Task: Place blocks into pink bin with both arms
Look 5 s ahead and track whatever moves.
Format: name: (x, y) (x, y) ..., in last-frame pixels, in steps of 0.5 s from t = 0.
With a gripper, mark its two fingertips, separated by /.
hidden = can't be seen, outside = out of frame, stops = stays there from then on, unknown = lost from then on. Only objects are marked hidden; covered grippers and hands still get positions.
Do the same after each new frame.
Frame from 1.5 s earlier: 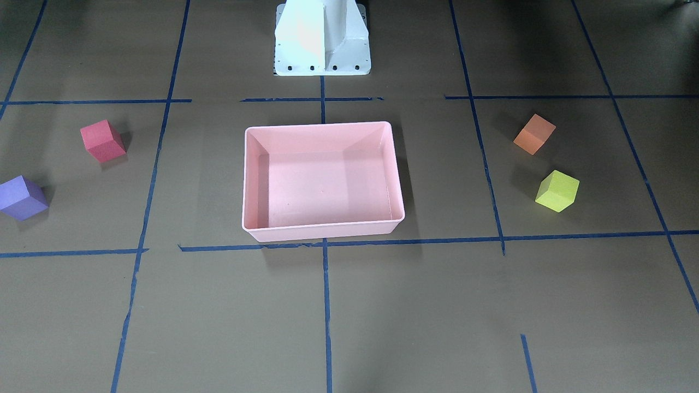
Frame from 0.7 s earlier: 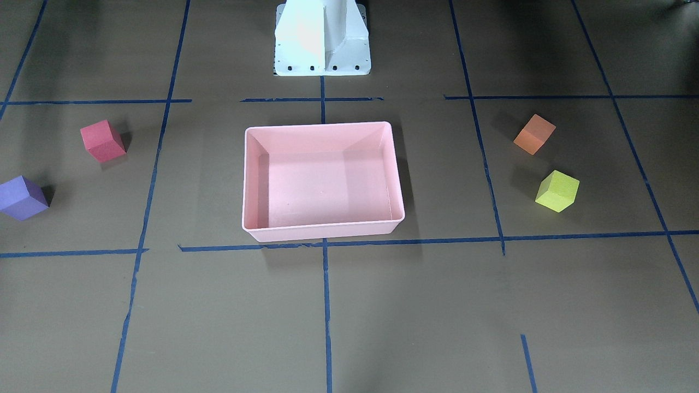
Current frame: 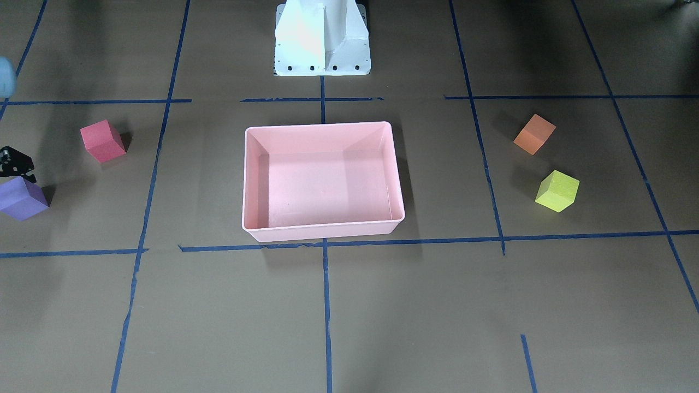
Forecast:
purple block: (22, 198) (32, 201) (42, 204) (105, 195) (197, 175) (293, 146) (321, 209) (327, 205) (332, 201) stops
robot's left gripper: outside outside outside outside outside outside (696, 145)/(655, 126) (648, 177)/(608, 159) (592, 193)/(555, 180) (579, 198)/(544, 186) (568, 201)/(540, 190)
robot's right gripper: (30, 181)/outside (44, 186)/(4, 202) (53, 198)/(25, 209) (106, 194)/(77, 202) (226, 166)/(196, 169) (309, 145)/(278, 144) (318, 142)/(275, 140) (264, 158)/(217, 160) (204, 164)/(153, 170) (195, 164)/(144, 170) (190, 163)/(138, 170)

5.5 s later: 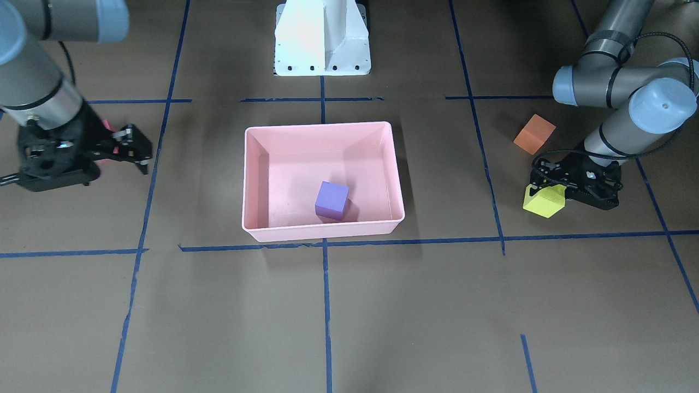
red block: (103, 141) (103, 141) (103, 141) (103, 141) (103, 141) (103, 141) (103, 141) (109, 141) (166, 136) (223, 131) (267, 135)
yellow block: (545, 198) (492, 194) (445, 187) (402, 180) (358, 172) stops
robot's left gripper: (553, 203)/(531, 196) (511, 205)/(488, 202) (411, 165)/(386, 165) (364, 145)/(333, 144) (367, 141)/(326, 140) (368, 140)/(326, 139) (369, 140)/(328, 138) (379, 138)/(338, 134) (430, 141)/(389, 129) (488, 137)/(450, 118) (526, 130)/(492, 108)
robot's right gripper: (143, 170)/(89, 180) (57, 144)/(1, 159) (32, 118)/outside (45, 113)/outside (92, 123)/(51, 135) (112, 129)/(73, 141) (119, 135)/(81, 146) (123, 136)/(98, 143) (167, 138)/(140, 143) (232, 125)/(203, 126) (294, 129)/(263, 125)

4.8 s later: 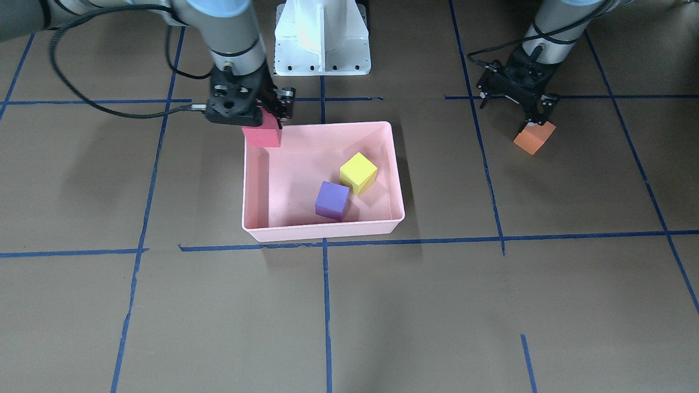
red block: (261, 128) (280, 148) (293, 162) stops
orange block: (534, 134) (534, 134) (534, 134) (535, 135) (536, 137) (533, 135) (522, 127) (462, 131) (406, 141) (357, 160) (308, 179)
robot's left gripper: (515, 133)/(480, 112) (541, 130)/(507, 110) (550, 138)/(516, 122) (551, 141)/(519, 125) (552, 144)/(521, 130) (546, 145)/(521, 134) (528, 133)/(510, 123) (483, 138)/(461, 130) (397, 140)/(370, 136) (302, 162)/(275, 162) (300, 168)/(256, 168)
robot's right gripper: (276, 126)/(247, 123) (313, 131)/(270, 125) (287, 131)/(242, 129) (269, 134)/(225, 133) (257, 133)/(212, 131) (221, 142)/(174, 144) (112, 157)/(56, 167) outside outside outside outside

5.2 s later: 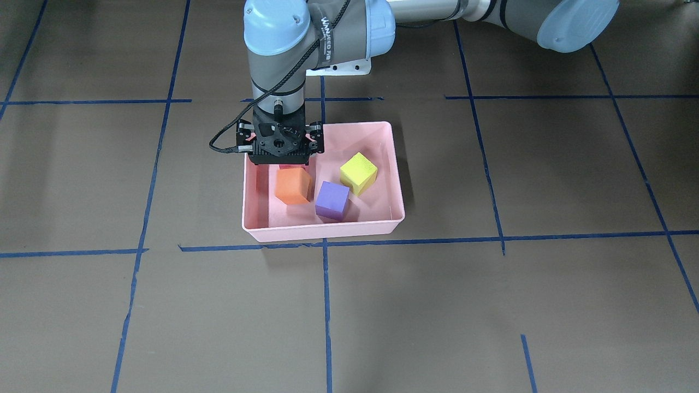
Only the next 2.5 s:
robot's left gripper: (304, 167)/(258, 166) (400, 179)/(356, 172) (589, 211)/(541, 194) outside/(677, 160) outside outside

